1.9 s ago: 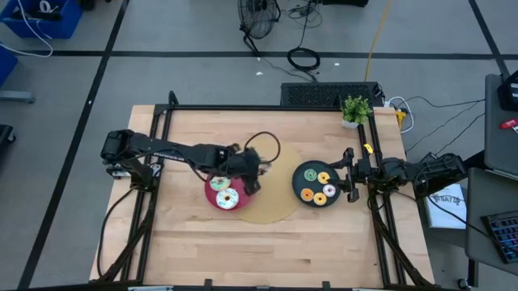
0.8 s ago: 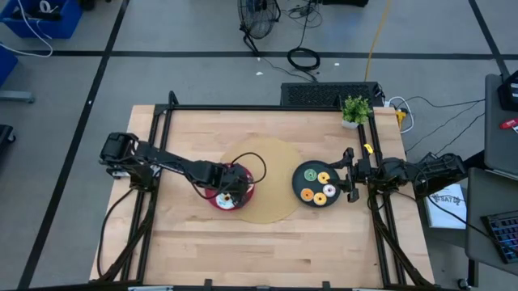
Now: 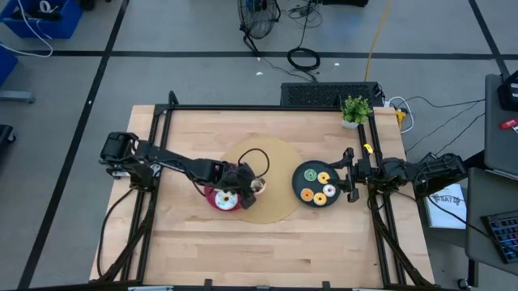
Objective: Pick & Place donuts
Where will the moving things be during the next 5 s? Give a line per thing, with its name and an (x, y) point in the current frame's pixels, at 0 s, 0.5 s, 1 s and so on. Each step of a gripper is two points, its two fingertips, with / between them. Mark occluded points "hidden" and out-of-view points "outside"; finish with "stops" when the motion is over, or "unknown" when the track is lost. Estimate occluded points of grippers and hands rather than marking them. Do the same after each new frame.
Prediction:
chocolate drizzled donut: (256, 185) (247, 187) stops
robot's left gripper: (250, 184)/(255, 192) (241, 186)/(246, 194) (236, 183)/(243, 191) (238, 185)/(247, 200) (236, 185)/(244, 197) (243, 174)/(249, 188) (219, 141)/(228, 155) (208, 148)/(214, 161) (204, 152)/(208, 166) stops

